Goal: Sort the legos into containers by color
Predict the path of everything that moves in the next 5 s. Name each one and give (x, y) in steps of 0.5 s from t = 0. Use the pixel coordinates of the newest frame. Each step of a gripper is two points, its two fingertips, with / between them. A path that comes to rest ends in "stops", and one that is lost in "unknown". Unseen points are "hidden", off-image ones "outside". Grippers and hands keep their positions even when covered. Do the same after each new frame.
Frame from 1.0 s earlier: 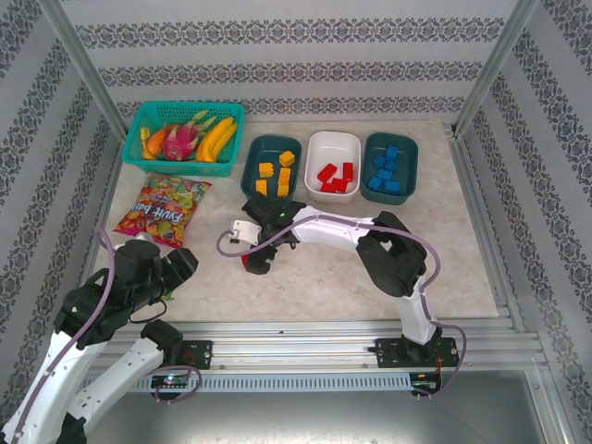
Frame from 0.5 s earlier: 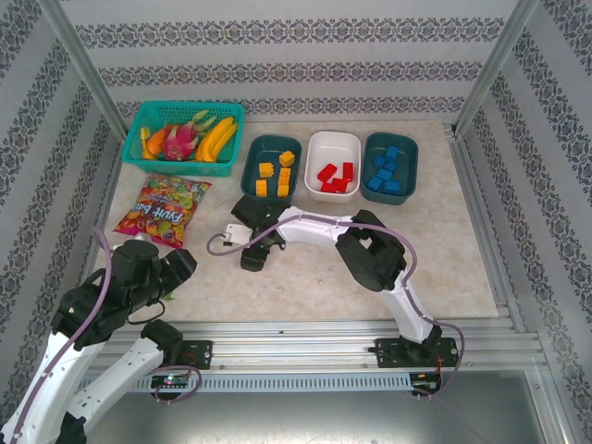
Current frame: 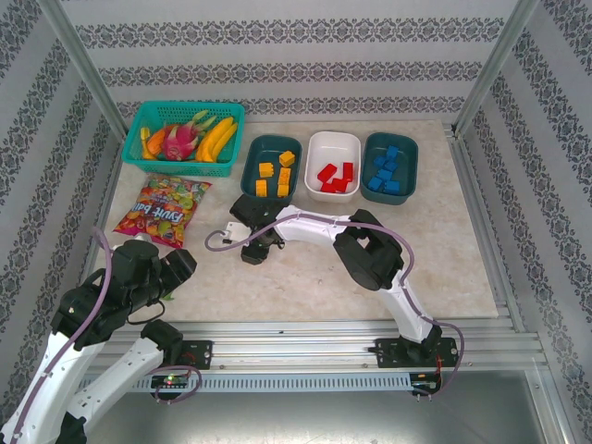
red lego brick: hidden hidden (314, 159) (325, 148) (323, 153) (320, 158) stops
robot's left gripper: (170, 276)/(191, 261) (202, 257)/(224, 244) (257, 188)/(279, 177) (289, 159)/(309, 148) (289, 157)/(310, 147) (268, 172)/(290, 162) (229, 213)/(253, 204) (178, 231)/(214, 218) (158, 237)/(193, 236) (164, 218)/(196, 215) (170, 213)/(201, 211)
robot's right gripper: (250, 258)/(253, 249) (259, 213)/(264, 205) (311, 142)/(319, 142) (325, 147)/(332, 151) (319, 150)/(332, 158) (324, 136)/(341, 143) (336, 225)/(368, 224) (373, 222)/(410, 225) (393, 220)/(427, 222) (390, 206)/(422, 208) (386, 202)/(418, 204)

